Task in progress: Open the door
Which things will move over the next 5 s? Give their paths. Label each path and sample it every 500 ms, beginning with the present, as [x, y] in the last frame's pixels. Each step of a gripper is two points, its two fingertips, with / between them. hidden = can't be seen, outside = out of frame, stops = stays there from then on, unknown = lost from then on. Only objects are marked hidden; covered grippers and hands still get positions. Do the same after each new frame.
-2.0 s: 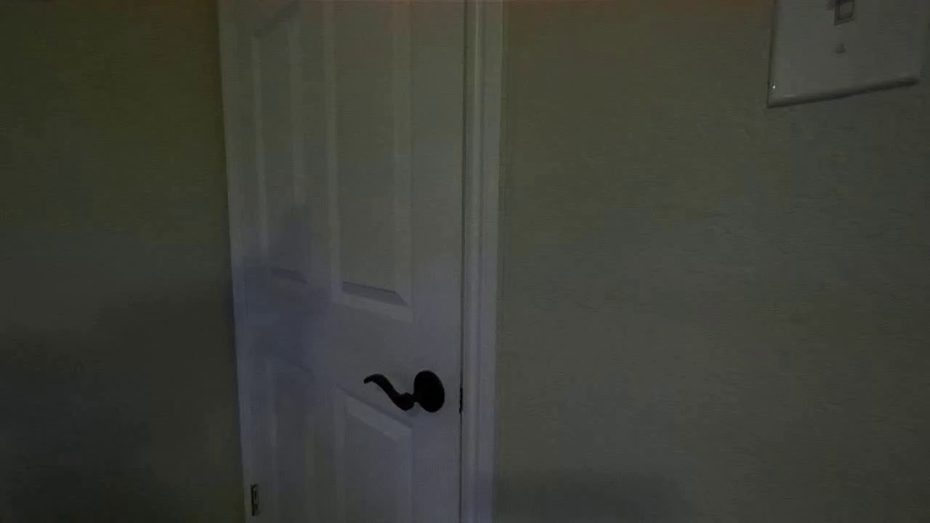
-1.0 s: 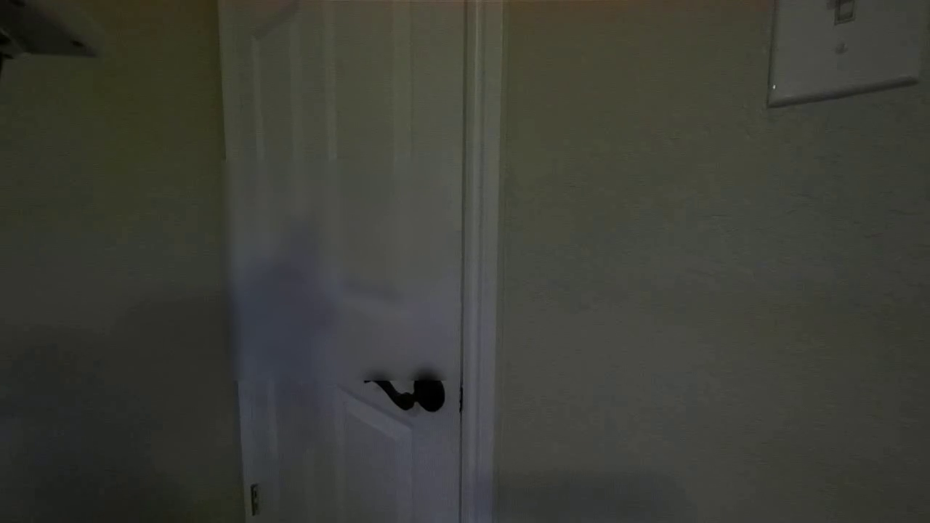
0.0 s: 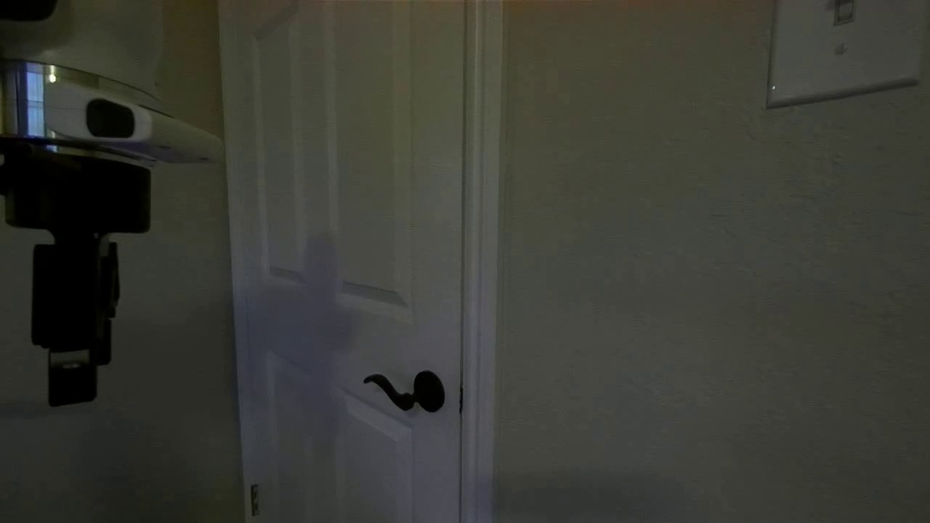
gripper: [79, 402]/[95, 367] [79, 402]/[95, 367] [79, 400]/[95, 366] [135, 384]/[152, 354] [231, 383]/[250, 358] [309, 407]/[334, 379] [323, 388]/[353, 362] [349, 404]/[375, 375] [366, 403]/[384, 380] [373, 400]/[382, 388] [374, 410]/[381, 399]

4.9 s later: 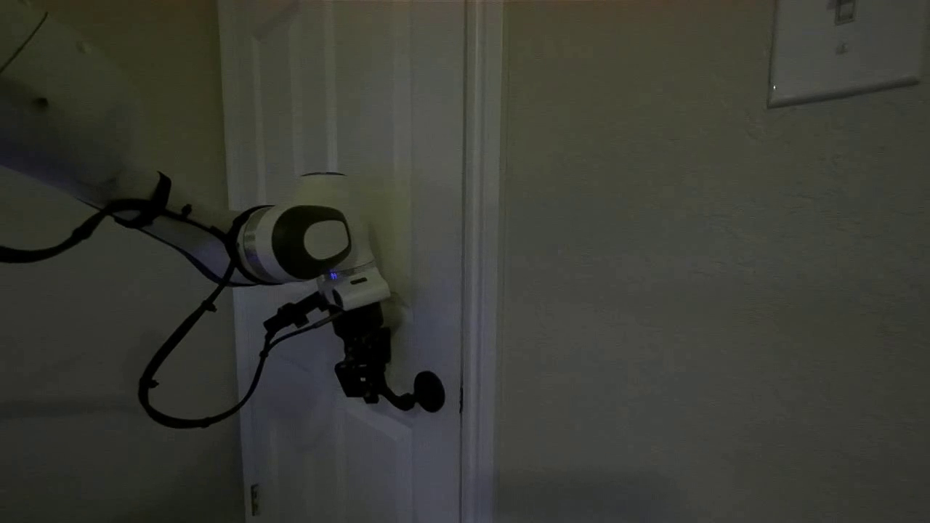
white panelled door: [347, 261] [347, 261] [346, 261] [340, 261] [327, 261] stops
gripper: [374, 408]/[381, 397] [376, 420]/[382, 410] [377, 441]/[381, 433] [310, 491]/[316, 482] [205, 455]/[207, 453] [176, 389]/[186, 382] [139, 386]/[184, 365] [50, 426]/[169, 388] [143, 421]/[231, 378] [254, 435]/[312, 391] [282, 425]/[327, 384]

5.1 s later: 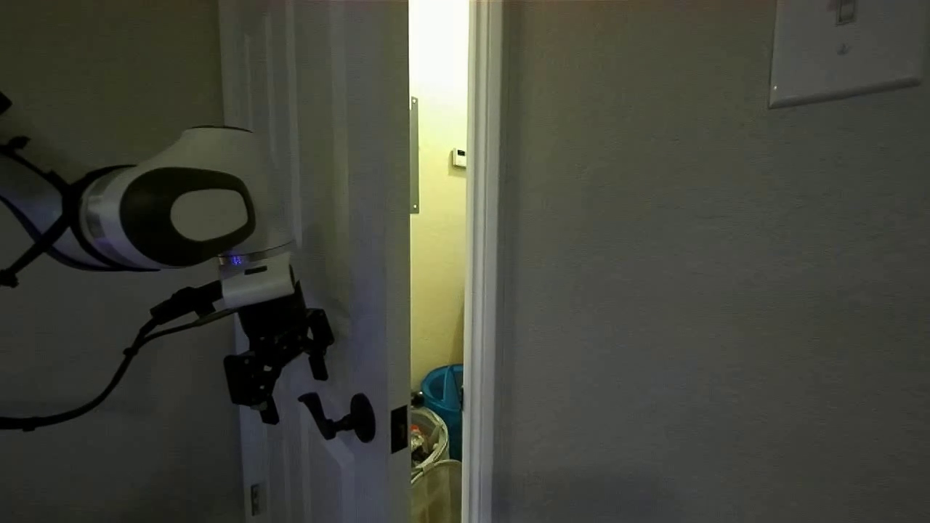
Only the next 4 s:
white panelled door: [323, 261] [323, 261] [323, 261] [322, 261] [315, 261] [305, 261] [295, 261] stops
gripper: [275, 422]/[320, 382] [264, 419]/[308, 380] [266, 434]/[311, 394] [268, 438]/[313, 397] [268, 450]/[314, 408] [232, 453]/[283, 413] [154, 425]/[217, 391] [125, 396]/[190, 366] [36, 347]/[105, 325]

